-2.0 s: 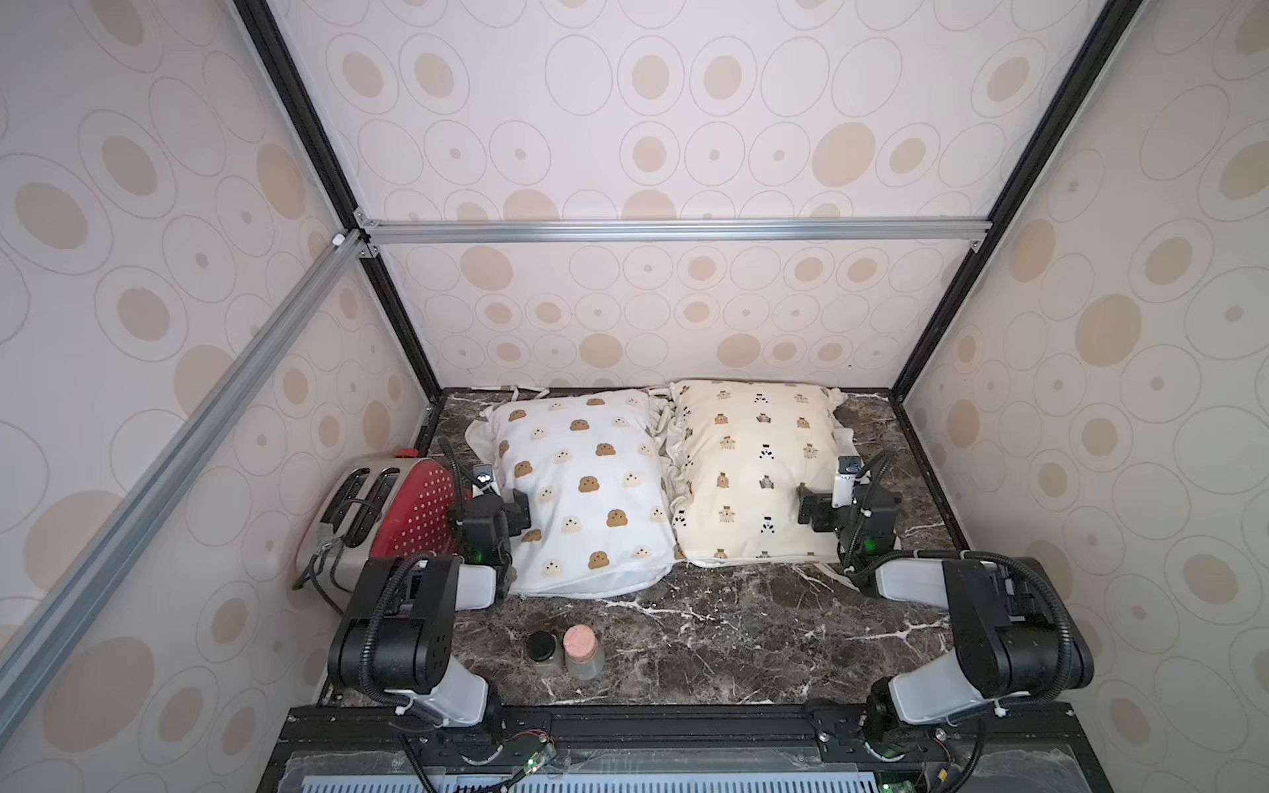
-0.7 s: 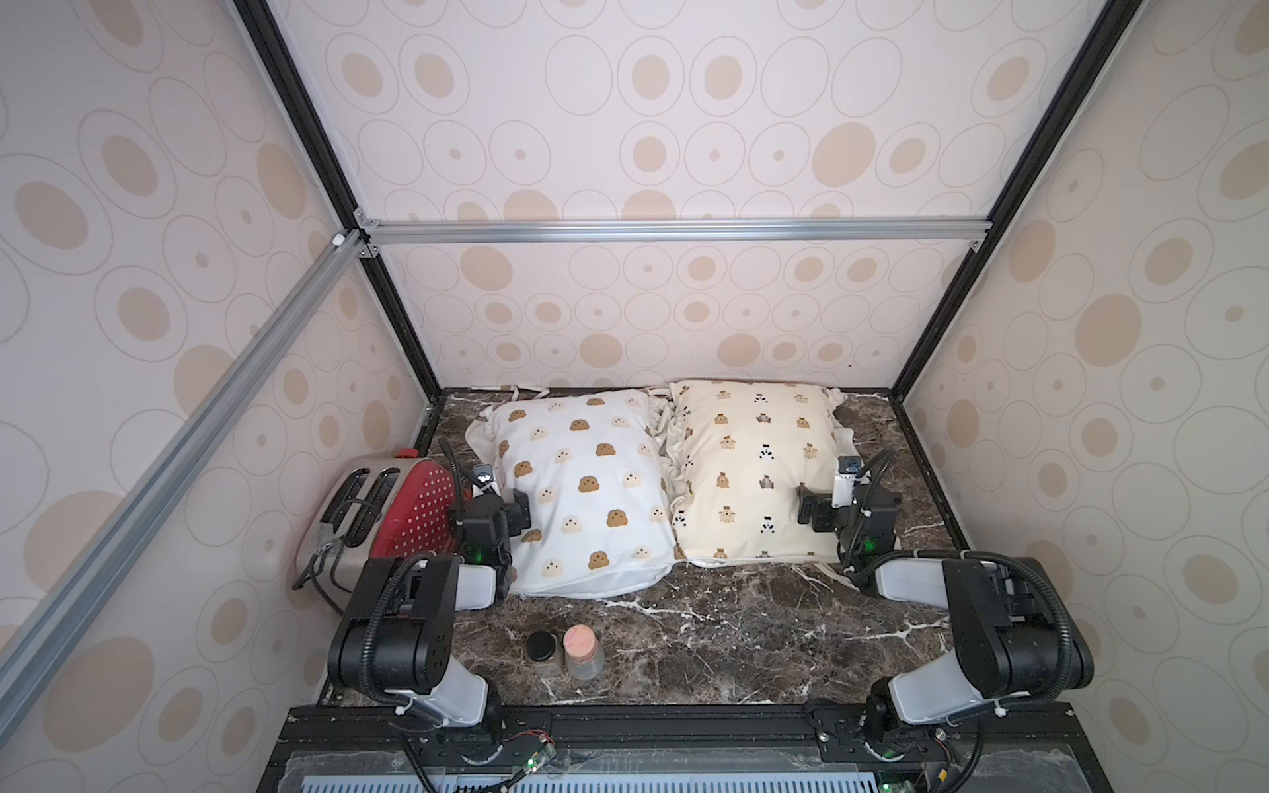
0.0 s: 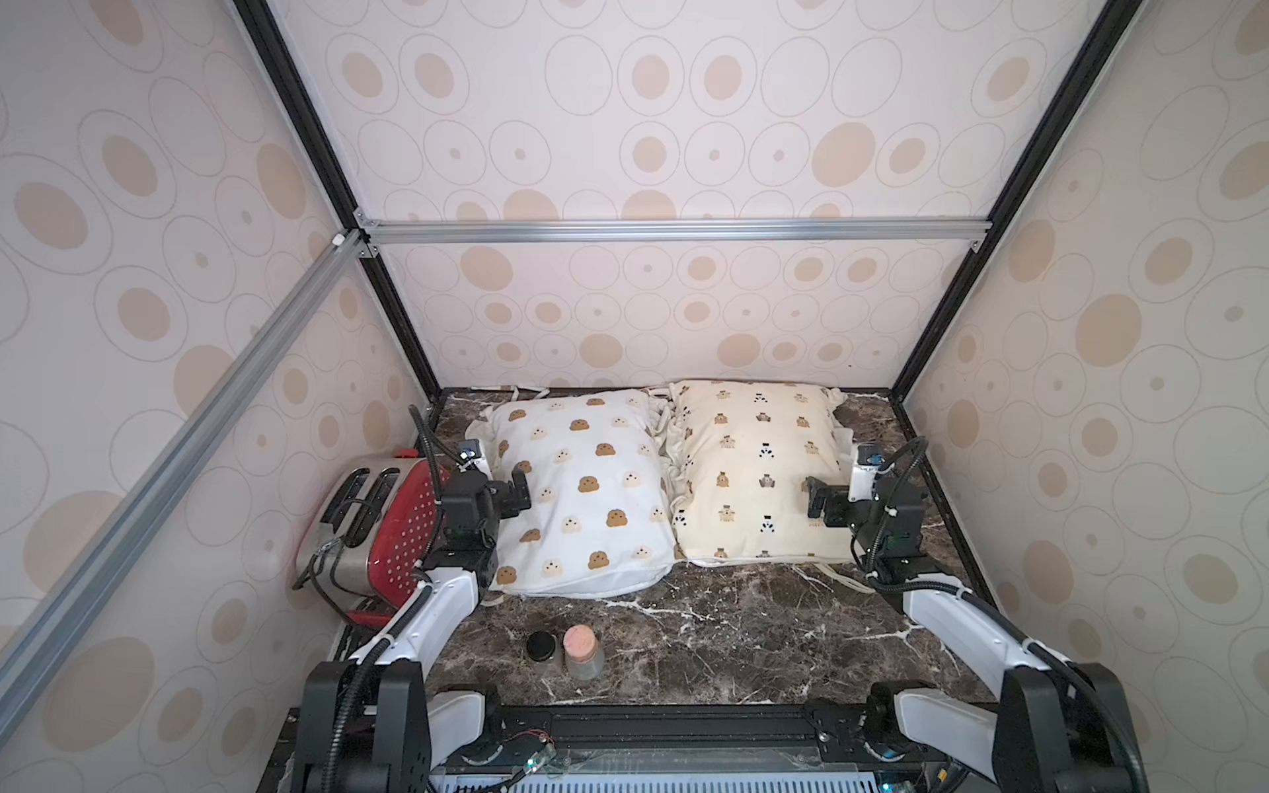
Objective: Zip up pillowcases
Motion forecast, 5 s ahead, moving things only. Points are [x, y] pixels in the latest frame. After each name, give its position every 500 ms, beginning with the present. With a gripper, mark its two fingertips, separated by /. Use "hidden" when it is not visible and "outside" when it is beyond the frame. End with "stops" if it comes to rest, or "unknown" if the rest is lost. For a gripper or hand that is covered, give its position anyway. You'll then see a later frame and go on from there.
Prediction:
robot's left gripper: [464, 479]/[516, 470] [464, 481]/[510, 456] [524, 498]/[564, 475] [612, 528]/[657, 522] [664, 521]/[700, 519] [704, 534]/[730, 535] [718, 544]/[743, 545] [704, 552]/[720, 545] [728, 548]/[739, 542] [731, 549]/[731, 549] [722, 561]/[723, 561]
robot's right gripper: [809, 479]/[860, 479] [820, 491]/[866, 507] [778, 531]/[819, 549] [748, 568]/[790, 582] [750, 558]/[792, 573] [768, 535]/[805, 558] [791, 526]/[826, 553] [781, 548]/[816, 572] [763, 561]/[798, 582] [760, 565]/[796, 585] [743, 582]/[786, 589]

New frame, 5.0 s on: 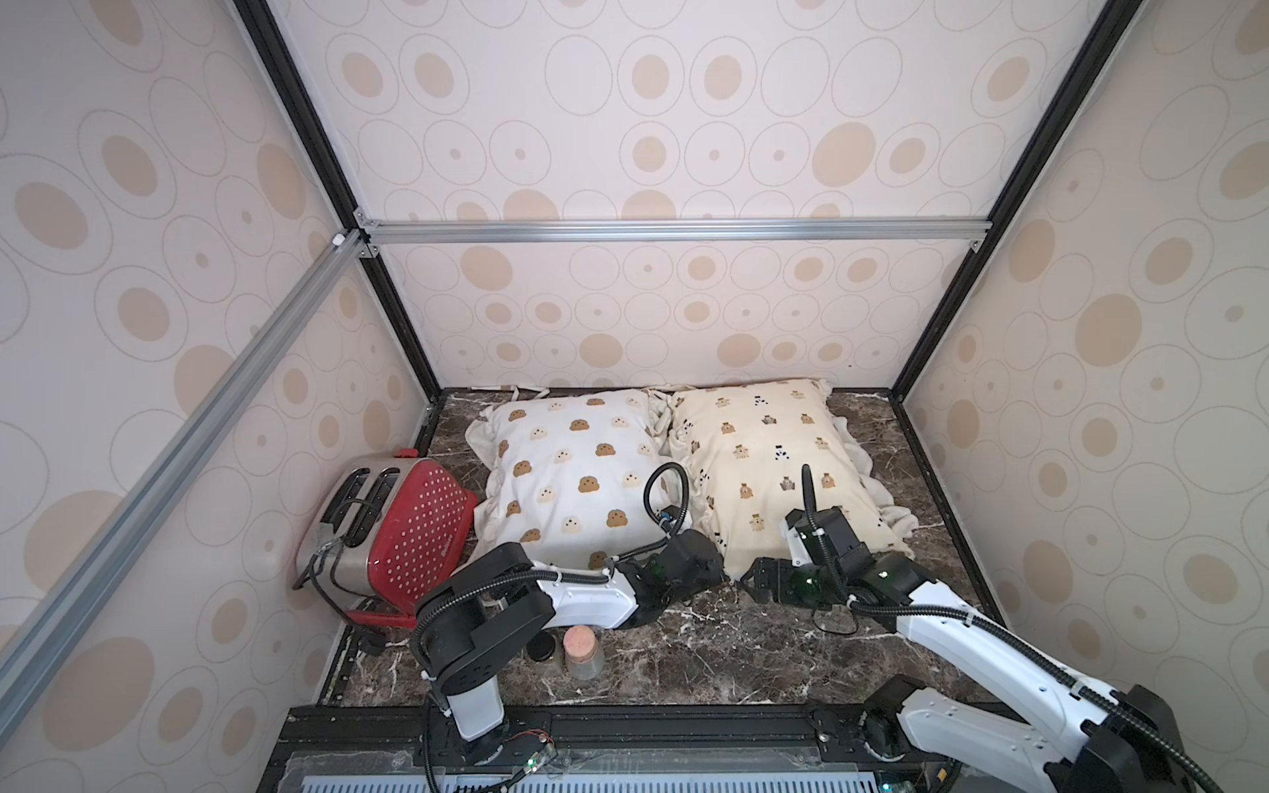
robot's right gripper: [743, 582]/[786, 589] [729, 593]/[766, 592] [745, 586]/[780, 584] [731, 598]/[753, 593] [724, 599]/[742, 591] [722, 586]/[737, 577] [722, 578]/[734, 570] [728, 578]/[738, 571] stops

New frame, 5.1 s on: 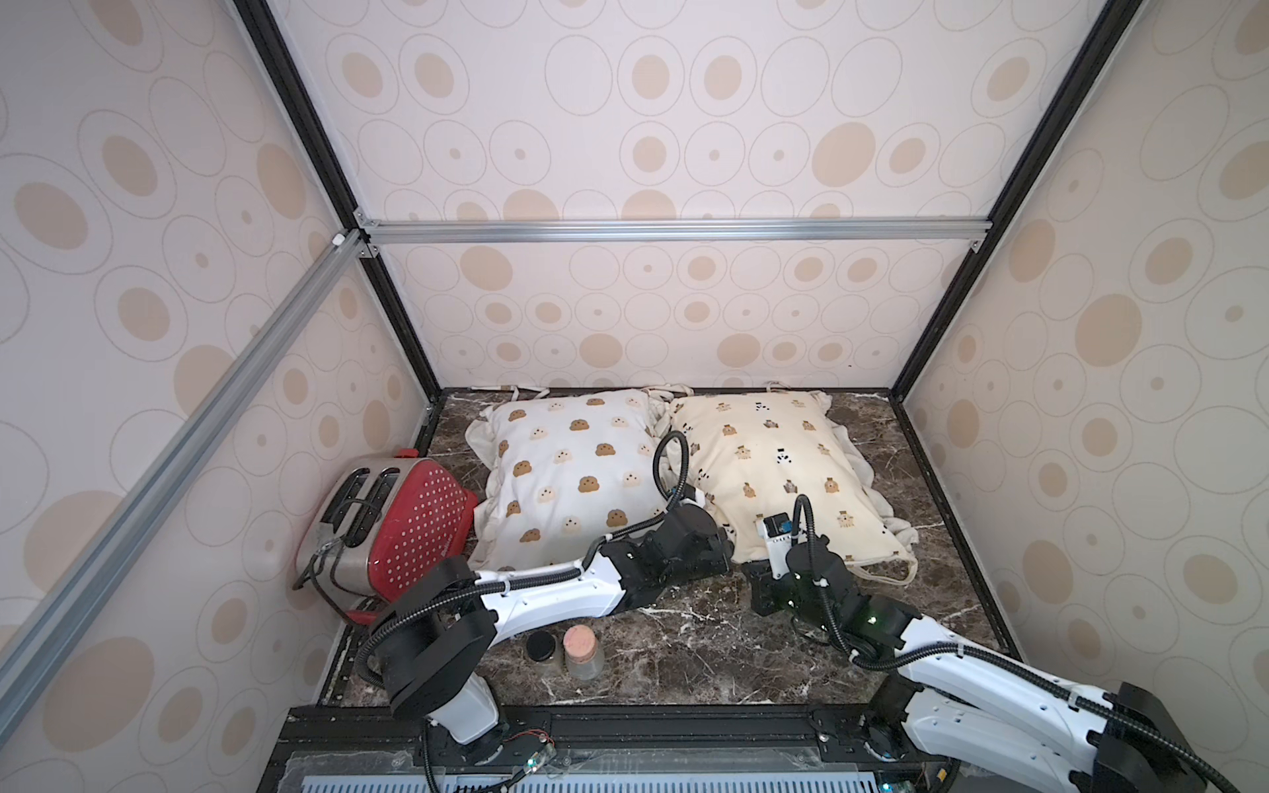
robot's left gripper: [732, 548]/[733, 548] [724, 546]/[725, 546] [712, 547]/[713, 547] [706, 545]/[706, 545] [696, 543]/[697, 542] [680, 538]/[681, 538] [680, 536]/[681, 535] [677, 532]/[678, 532] [669, 526]/[670, 525] [662, 515]/[663, 514] [657, 518]/[665, 513]
robot's right gripper: [744, 567]/[746, 566] [758, 571]/[759, 571] [766, 572]/[768, 572] [778, 578]/[779, 579] [790, 584]/[792, 584] [804, 587]/[805, 587] [814, 583]/[815, 584] [805, 586]/[806, 587] [807, 583]/[808, 583] [810, 570]/[812, 571] [797, 580]/[798, 580]

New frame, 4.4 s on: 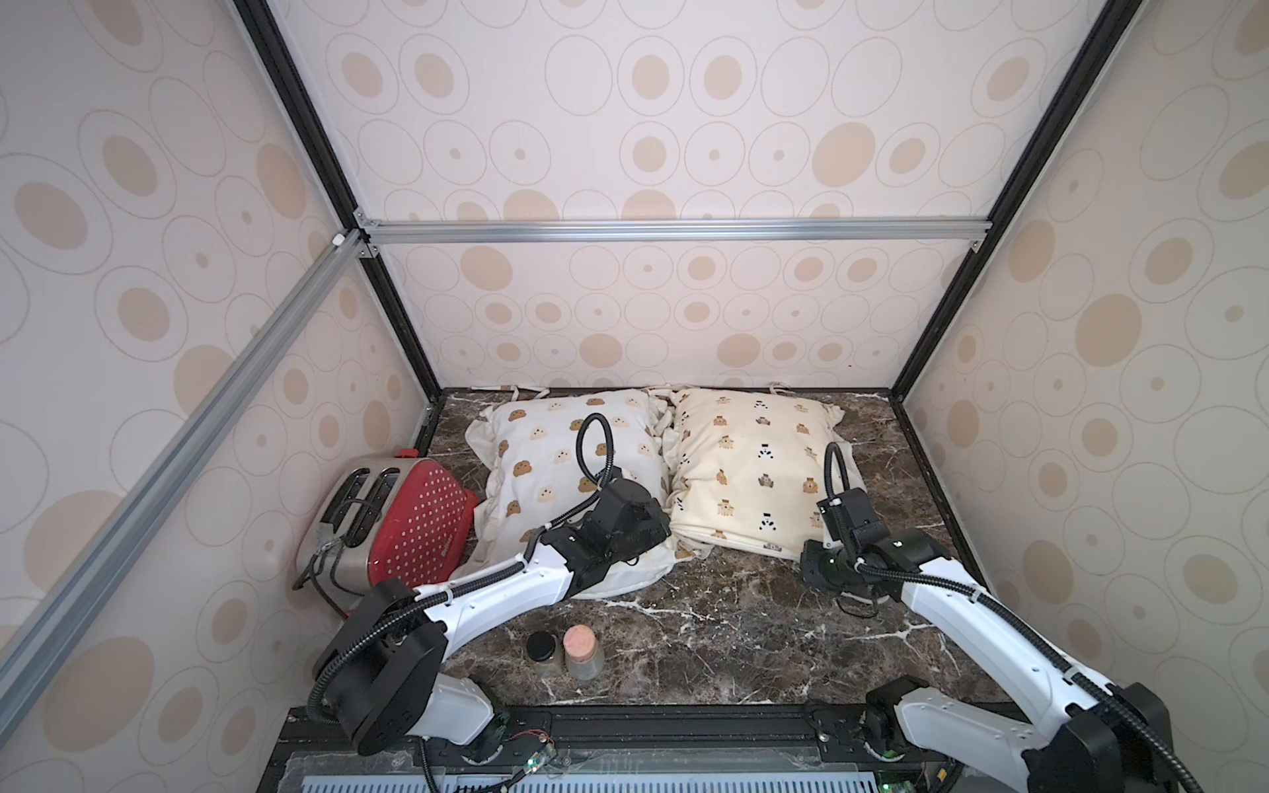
robot's left gripper: [664, 517]/[665, 516] [659, 512]/[660, 512] [660, 556]/[684, 537] [682, 536]/[684, 534] [683, 533]/[685, 531] [683, 532]/[685, 531] [682, 526]/[684, 525] [687, 518]/[689, 516] stops
robot's right gripper: [811, 573]/[812, 573] [797, 578]/[798, 578] [794, 593]/[804, 595] [801, 578]/[824, 588] [798, 574]/[821, 594] [820, 530]/[838, 553] [814, 526]/[832, 551] [794, 559]/[821, 585] [790, 513]/[809, 542] [790, 515]/[808, 546] [788, 497]/[805, 528]

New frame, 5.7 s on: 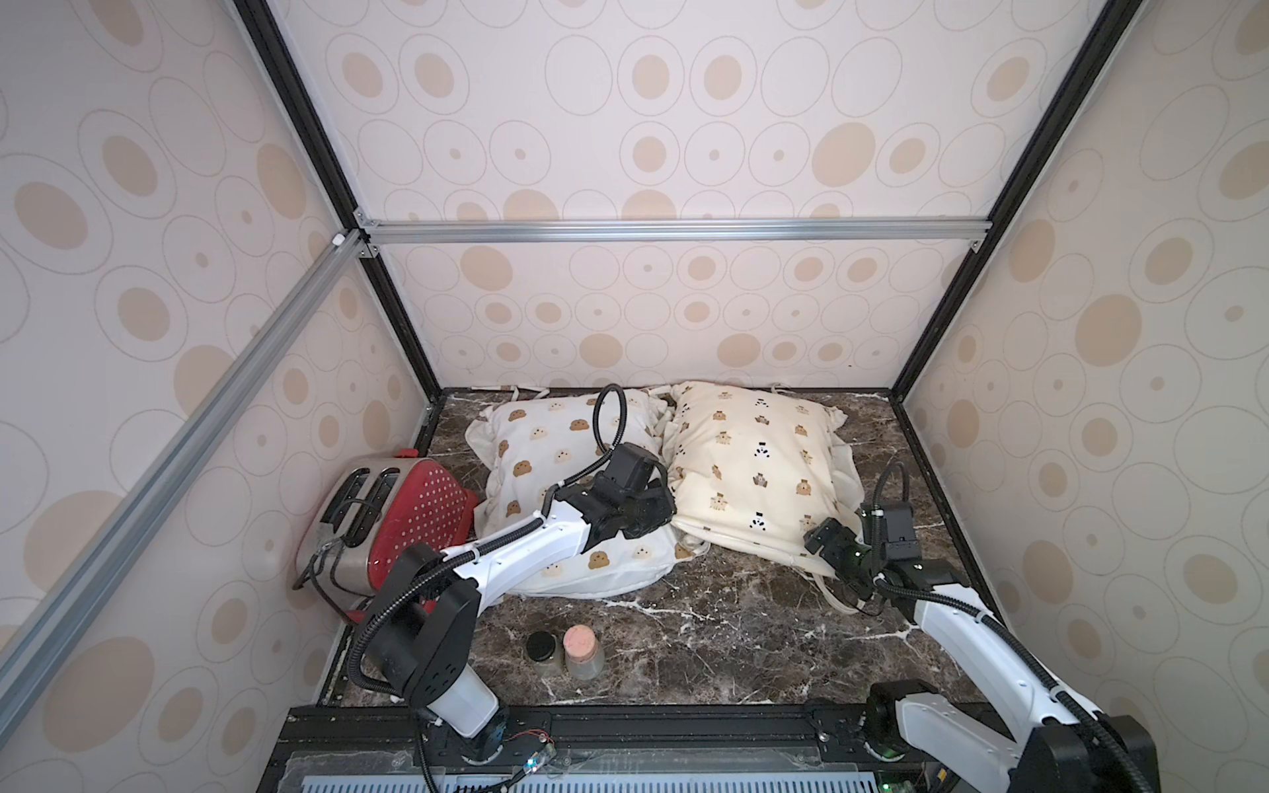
robot's left gripper: [670, 508]/[673, 507] [667, 506]/[670, 505] [667, 505]/[669, 504] [666, 505]/[668, 504] [666, 505]/[669, 504] [668, 505]/[670, 504] [668, 505]/[671, 504] [670, 501]/[673, 500] [631, 490]/[633, 489] [644, 493]/[646, 491] [729, 495]/[732, 494]
robot's right gripper: [808, 536]/[843, 570] [780, 555]/[814, 578] [771, 571]/[790, 577] [770, 561]/[784, 563] [763, 562]/[774, 564] [766, 564]/[773, 566] [767, 559]/[768, 559] [752, 568]/[753, 568] [816, 571]/[817, 572] [836, 564]/[837, 565] [894, 528]/[897, 530]

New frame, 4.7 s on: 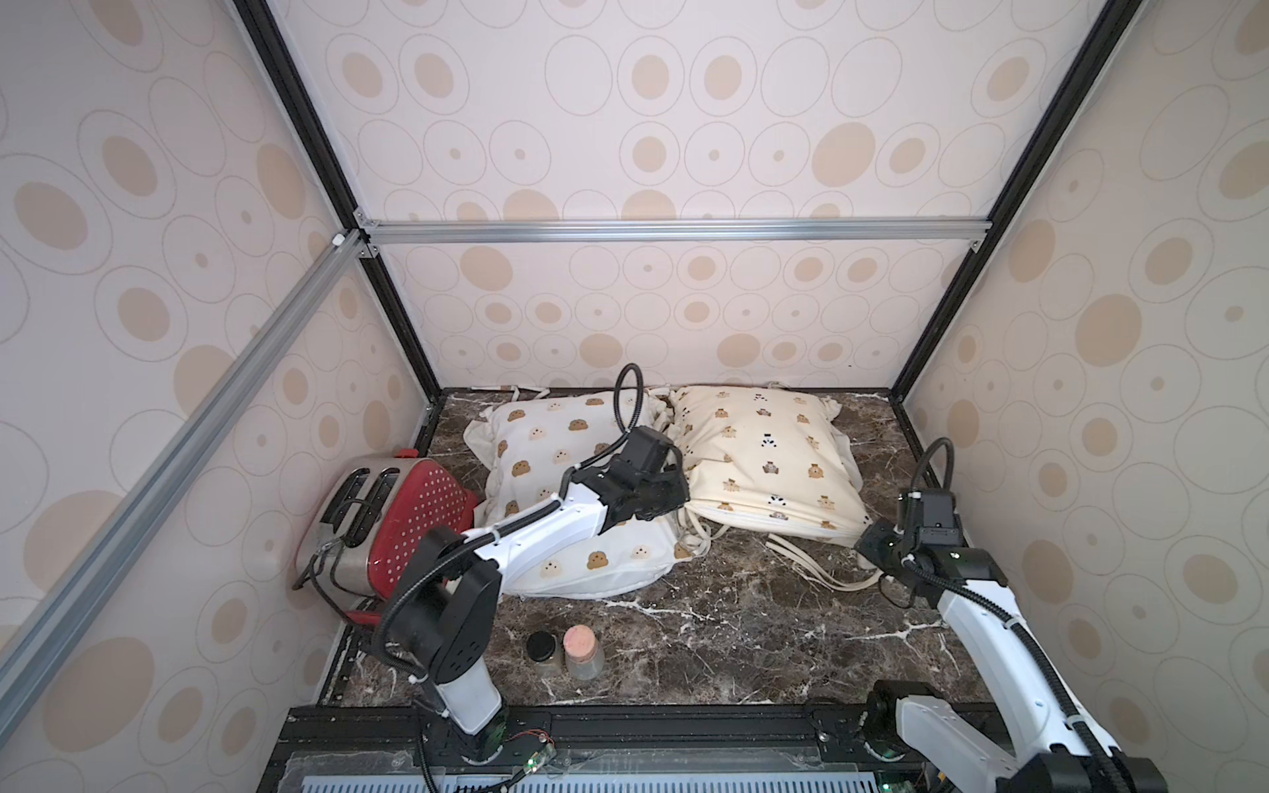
cream panda-print pillow: [763, 466] [780, 464] [792, 466] stops
robot's left gripper: [682, 492]/[685, 491] [703, 499]/[725, 497] [588, 506]/[628, 497] [494, 575]/[537, 554] [474, 601]/[501, 574] [495, 593]/[514, 569] [512, 579]/[522, 562] [527, 557]/[528, 556] [522, 545]/[523, 544] stops
robot's right gripper: [874, 546]/[876, 546] [871, 516]/[896, 534] [752, 535]/[787, 540] [634, 571]/[667, 563] [609, 550]/[642, 541] [621, 527]/[654, 522] [621, 526]/[654, 520] [624, 520]/[657, 516] [629, 513]/[663, 511] [587, 558]/[617, 552] [568, 580]/[591, 574]

